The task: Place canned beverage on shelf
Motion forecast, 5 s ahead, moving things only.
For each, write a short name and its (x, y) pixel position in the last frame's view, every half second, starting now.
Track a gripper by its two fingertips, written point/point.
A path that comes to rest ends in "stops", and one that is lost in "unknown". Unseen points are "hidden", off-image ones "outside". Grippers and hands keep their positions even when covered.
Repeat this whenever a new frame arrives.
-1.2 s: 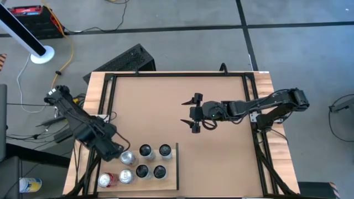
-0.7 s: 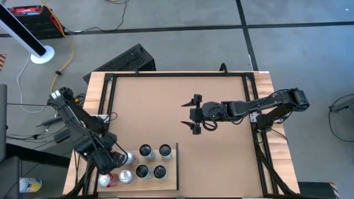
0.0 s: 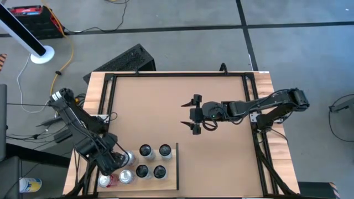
robot's left gripper: (104, 154)/(115, 160) (104, 157)/(116, 163) (102, 156)/(114, 163) (114, 138)/(121, 147) (131, 92)/(138, 106) (130, 87)/(131, 102) (130, 102)/(127, 115) (136, 103)/(136, 115) (136, 103)/(136, 116) (138, 104)/(139, 116) (139, 105)/(140, 116)
robot's right gripper: (180, 122)/(181, 107) (180, 122)/(181, 107) (180, 122)/(181, 107) (180, 122)/(181, 107) (178, 126)/(177, 112) (183, 103)/(183, 101) (203, 98)/(203, 98) (213, 101)/(213, 101) (221, 100)/(222, 100) stops

